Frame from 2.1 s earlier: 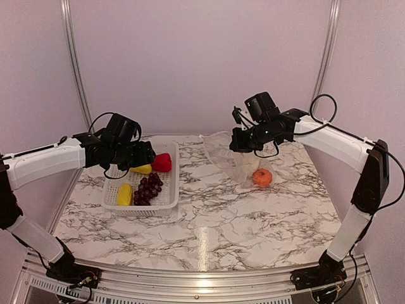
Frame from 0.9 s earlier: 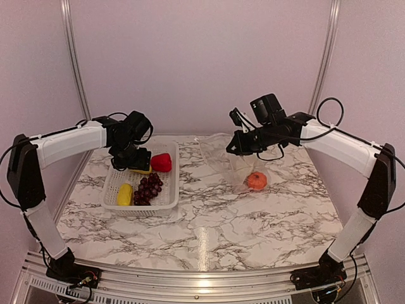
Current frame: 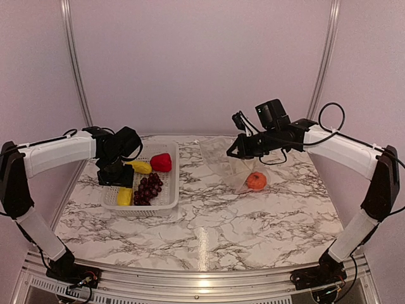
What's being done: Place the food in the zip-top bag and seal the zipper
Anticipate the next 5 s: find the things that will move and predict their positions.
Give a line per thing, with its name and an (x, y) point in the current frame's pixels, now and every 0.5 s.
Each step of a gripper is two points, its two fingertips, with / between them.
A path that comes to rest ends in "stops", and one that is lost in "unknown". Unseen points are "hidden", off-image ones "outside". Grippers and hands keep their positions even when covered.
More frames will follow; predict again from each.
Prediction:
smooth yellow toy vegetable: (125, 195) (125, 195) (125, 195) (126, 194) (145, 145) (210, 121) (218, 123) (216, 153) (216, 163) (212, 168) (216, 165)
small orange pumpkin: (256, 181) (256, 181) (256, 181) (256, 181) (255, 182) (245, 188) (230, 195) (233, 194) (233, 195) (235, 195) (237, 192)
pale white toy vegetable: (242, 167) (242, 167) (242, 167) (242, 167) (242, 168) (236, 172) (226, 175) (228, 177) (228, 177) (228, 177) (231, 174)
robot's left gripper: (110, 184)/(128, 186) (114, 188)/(132, 190) (118, 194)/(133, 196) (119, 191)/(133, 192) (137, 144)/(152, 143) (202, 119)/(216, 121) (210, 123)/(224, 121) (205, 120)/(227, 116) (192, 132)/(210, 128) (192, 145)/(205, 141) (218, 129)/(218, 129)
robot's right gripper: (228, 153)/(228, 153) (230, 152)/(230, 152) (230, 152)/(230, 152) (229, 152)/(230, 152) (231, 148)/(231, 148) (231, 137)/(231, 137) (232, 133)/(232, 133) (232, 133)/(232, 133) (232, 133)/(232, 134) (227, 137)/(227, 137) (241, 131)/(241, 131)

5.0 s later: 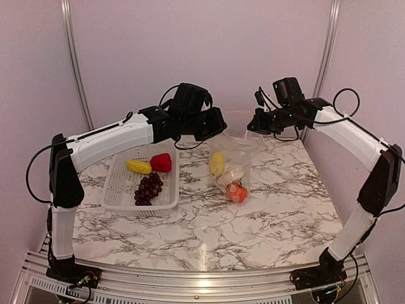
smooth yellow toy vegetable: (216, 165) (265, 149) (258, 169) (254, 177) (249, 177) (248, 178) stops
wrinkled yellow toy vegetable: (139, 167) (139, 167) (139, 167) (139, 167) (139, 167) (139, 167) (139, 167) (139, 166) (140, 165) (140, 165) (137, 140)
clear zip-top bag: (234, 155) (272, 147) (263, 164) (259, 172) (254, 171) stops
small orange pumpkin: (237, 192) (294, 164) (288, 179) (285, 185) (280, 189) (277, 191) stops
pale white toy vegetable: (231, 174) (277, 157) (269, 172) (265, 179) (261, 179) stops
robot's left gripper: (224, 126)/(225, 126) (230, 129)/(239, 124) (163, 150)/(186, 142) (132, 167)/(155, 158) (127, 176)/(146, 165) (135, 169)/(148, 155) (136, 168)/(146, 154) (135, 173)/(144, 159) (136, 170)/(143, 158) (136, 169)/(142, 160) (131, 143)/(139, 135)
robot's right gripper: (249, 127)/(249, 127) (265, 131)/(265, 131) (248, 161)/(249, 161) (250, 162)/(250, 162) (244, 161)/(244, 161) (247, 157)/(247, 157) stops

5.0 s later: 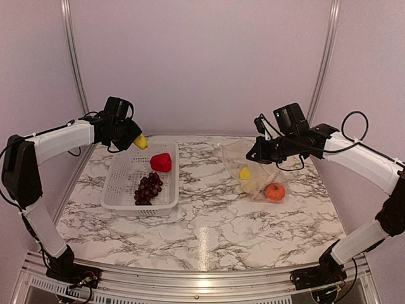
smooth yellow toy vegetable: (247, 179) (240, 180) (227, 183) (225, 183) (224, 183) (224, 184) (223, 186) (221, 187) (221, 170) (221, 157) (220, 168)
wrinkled yellow toy vegetable: (137, 137) (164, 123) (187, 122) (213, 132) (220, 144) (227, 178) (226, 177) (225, 176) (227, 159) (226, 145) (220, 156)
clear zip-top bag: (252, 171) (246, 170) (237, 170) (236, 172) (237, 172) (237, 172) (235, 172) (234, 173) (238, 160) (240, 149) (235, 156)
small orange pumpkin: (275, 192) (267, 195) (253, 199) (251, 200) (251, 201) (251, 200) (250, 201) (248, 202) (246, 189) (244, 176) (247, 178)
pale white toy vegetable: (259, 179) (254, 180) (244, 181) (242, 183) (241, 183) (242, 183) (241, 184) (240, 185) (240, 172) (239, 161) (236, 167)
robot's left gripper: (132, 141)/(139, 133) (158, 126)/(167, 120) (186, 124)/(194, 120) (209, 133)/(219, 132) (214, 142)/(225, 140) (212, 136)/(234, 133) (186, 137)/(204, 134) (201, 146)/(213, 143) (217, 120)/(217, 119) (222, 137)/(222, 137) (199, 146)/(224, 140)
robot's right gripper: (246, 157)/(246, 157) (238, 152)/(238, 152) (232, 148)/(232, 148) (232, 148)/(232, 148) (232, 148)/(232, 148) (233, 147)/(233, 147) (234, 146)/(234, 146) (234, 149)/(234, 149) (248, 120)/(248, 120) (256, 151)/(256, 151) (245, 152)/(245, 152)

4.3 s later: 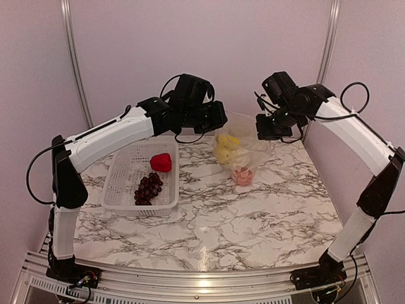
smooth yellow toy vegetable: (222, 154) (220, 165) (218, 176) stops
wrinkled yellow toy vegetable: (228, 142) (222, 152) (217, 163) (216, 163) (216, 163) (216, 164) stops
red bell pepper: (161, 163) (161, 163) (161, 163) (161, 163) (161, 163) (161, 163) (161, 163) (161, 162) (161, 161) (158, 160) (152, 158)
clear zip-top bag: (242, 146) (237, 154) (232, 161) (232, 161) (231, 161) (231, 162) stops
pale white toy vegetable: (240, 159) (237, 165) (234, 171) (234, 171) (234, 171) (234, 172) stops
robot's left gripper: (225, 121)/(225, 120) (208, 152)/(222, 149) (166, 134)/(191, 130) (118, 149)/(145, 147) (131, 161)/(156, 160) (144, 159)/(167, 160) (144, 158)/(167, 160) (146, 159)/(167, 159) (150, 160)/(170, 160) (149, 161)/(168, 161) (138, 159)/(157, 157)
robot's right gripper: (261, 136)/(261, 136) (246, 153)/(246, 153) (241, 149)/(241, 149) (238, 149)/(238, 149) (237, 149)/(237, 149) (239, 152)/(239, 152) (239, 152)/(240, 152) (238, 152)/(238, 152) (236, 154)/(236, 154) stops

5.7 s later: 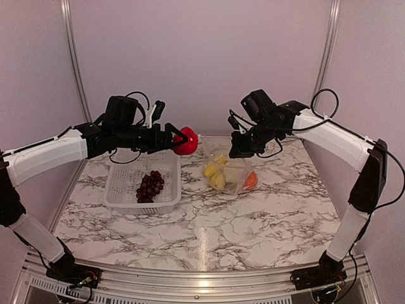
red bell pepper: (185, 141) (205, 126) (214, 136) (221, 143) (228, 156) (231, 169) (233, 181) (233, 181) (236, 178) (237, 177) (239, 176)
clear zip-top bag: (228, 165) (228, 165) (228, 164) (231, 161) (232, 160) (230, 161) (229, 163) (230, 164) (232, 159) (234, 158) (235, 156)
robot's left gripper: (171, 144)/(186, 139) (198, 133)/(208, 123) (207, 142)/(217, 132) (206, 148)/(223, 145) (210, 153)/(232, 159) (195, 114)/(222, 117) (182, 149)/(204, 150) (195, 155)/(206, 152) (210, 139)/(210, 139) (210, 140)/(210, 140) (211, 140)/(214, 139)
robot's right gripper: (230, 156)/(230, 156) (228, 155)/(229, 155) (229, 154)/(229, 154) (233, 147)/(233, 147) (236, 140)/(236, 140) (232, 140)/(232, 140) (229, 145)/(230, 145) (230, 149)/(230, 149) (239, 140)/(246, 140) (254, 136)/(256, 136) (253, 138)/(253, 138)

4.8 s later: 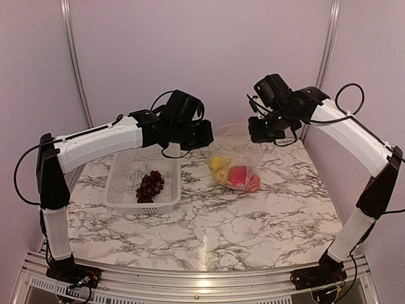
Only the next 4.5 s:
bunch of purple grapes: (150, 187) (150, 187) (150, 187) (150, 187) (150, 187) (150, 187) (153, 184) (161, 169) (168, 135) (188, 120)
robot's left gripper: (212, 139)/(212, 139) (193, 138)/(214, 135) (138, 156)/(164, 155) (127, 190)/(150, 189) (134, 191)/(156, 192) (137, 193)/(157, 195) (142, 190)/(154, 192) (151, 164)/(160, 164) (157, 129)/(163, 128) (173, 106)/(176, 104)
robot's right gripper: (252, 138)/(255, 138) (252, 137)/(252, 137) (247, 137)/(247, 137) (244, 139)/(244, 139) (245, 144)/(245, 144) (245, 144)/(245, 143) (245, 144)/(245, 144) (243, 143)/(244, 143) (241, 142)/(242, 142) (240, 142)/(240, 142)

